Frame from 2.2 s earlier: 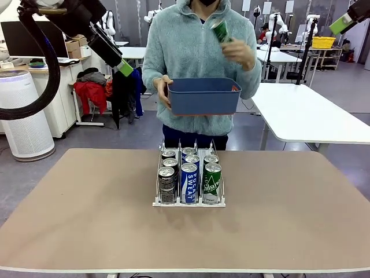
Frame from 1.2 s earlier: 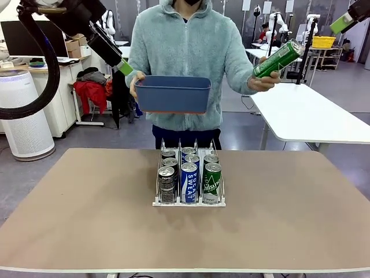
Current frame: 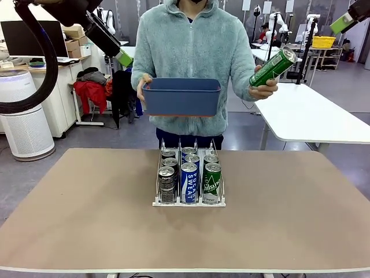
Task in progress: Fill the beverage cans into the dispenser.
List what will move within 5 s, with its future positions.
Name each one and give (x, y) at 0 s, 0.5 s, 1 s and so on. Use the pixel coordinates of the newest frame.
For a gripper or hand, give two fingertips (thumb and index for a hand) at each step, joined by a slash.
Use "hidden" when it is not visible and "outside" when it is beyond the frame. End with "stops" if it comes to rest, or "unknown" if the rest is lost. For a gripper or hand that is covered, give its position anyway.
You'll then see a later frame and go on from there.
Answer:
green soda can: (273, 68) (277, 68) (277, 67) (277, 68) (278, 68) (279, 68) stops
blue plastic bin: (182, 97) (187, 97) stops
hand on the left: (151, 81)/(145, 101) (156, 81)/(150, 100) (156, 79)/(151, 100) stops
hand on the right: (257, 67)/(267, 82) (261, 66)/(270, 81) (262, 66)/(270, 81) (261, 67)/(270, 82) (262, 68)/(271, 83) (263, 67)/(273, 82) (264, 66)/(274, 82) stops
robot's right gripper: (340, 31)/(332, 31) (340, 31)/(332, 31) (340, 31)/(332, 31) (337, 36)/(329, 35) (323, 53)/(315, 53) (312, 57)/(307, 59) (301, 55)/(294, 58) (302, 56)/(294, 59) (295, 56)/(287, 60) (292, 57)/(283, 60) (292, 57)/(283, 60)

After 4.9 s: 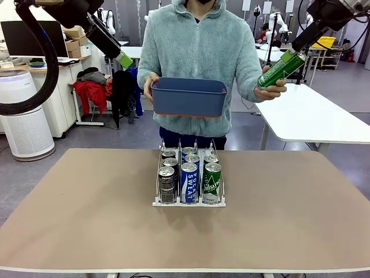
hand on the right: (266, 68)/(276, 82) (267, 67)/(277, 82) (266, 66)/(277, 80) (266, 67)/(276, 81) (266, 67)/(277, 81) (267, 68)/(278, 81) (267, 69)/(278, 82) (267, 69)/(278, 82) (267, 69)/(278, 82) (267, 68)/(279, 83) (265, 73)/(280, 90)
robot's right gripper: (292, 57)/(283, 60) (292, 57)/(283, 60) (292, 59)/(283, 61) (292, 61)/(283, 63) (285, 65)/(284, 66) stops

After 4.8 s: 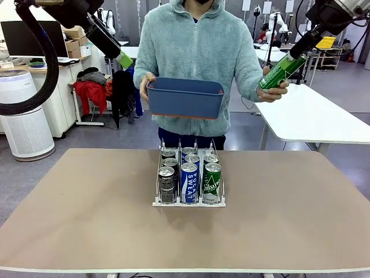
green soda can: (283, 72) (283, 72) (283, 73) (283, 76) (284, 88) (281, 112) (279, 114) (274, 120) (262, 138) (250, 155) (244, 166)
blue plastic bin: (185, 98) (184, 97) (185, 96) (194, 95) (200, 95) stops
hand on the left: (154, 79)/(149, 100) (152, 79)/(148, 101) (153, 78)/(149, 101) (164, 78)/(159, 99) (170, 78)/(166, 100) stops
hand on the right: (266, 68)/(280, 85) (264, 80)/(278, 98) (253, 87)/(264, 108) (226, 80)/(229, 105) (232, 80)/(234, 104) stops
robot's right gripper: (287, 65)/(282, 67) (287, 66)/(282, 67) (287, 66)/(282, 67) (287, 65)/(280, 67) (292, 79)/(283, 82) (284, 108)/(275, 111) (287, 103)/(278, 107) (276, 112)/(266, 117) (262, 131)/(250, 139) (256, 144)/(244, 152) (250, 162)/(238, 171)

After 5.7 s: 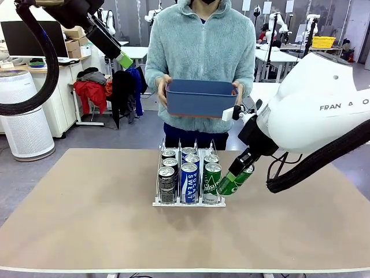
green soda can: (235, 180) (231, 181) (226, 181) (222, 181) (218, 178) (215, 175) (212, 182) stops
green soda can: (212, 183) (211, 183) (211, 182) (210, 180) (208, 176) stops
green soda can: (210, 173) (210, 173) (210, 172) (210, 171) (210, 167) stops
robot's right gripper: (241, 170)/(230, 178) (241, 171)/(230, 179) (235, 176)/(225, 183) (226, 173)/(216, 180) (223, 168)/(215, 176) (220, 165)/(211, 172) (215, 171)/(208, 180) (215, 174)/(209, 183) (217, 172)/(208, 185) (220, 160)/(208, 174) (221, 159)/(208, 173)

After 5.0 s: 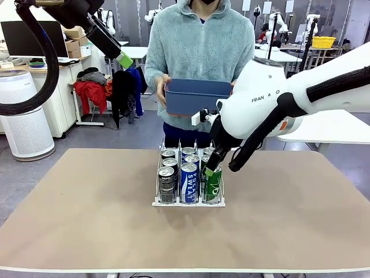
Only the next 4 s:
robot's right gripper: (221, 159)/(208, 173) (221, 156)/(209, 170) (237, 125)/(228, 137) (268, 84)/(254, 94) (293, 42)/(277, 52) (308, 23)/(291, 31) stops

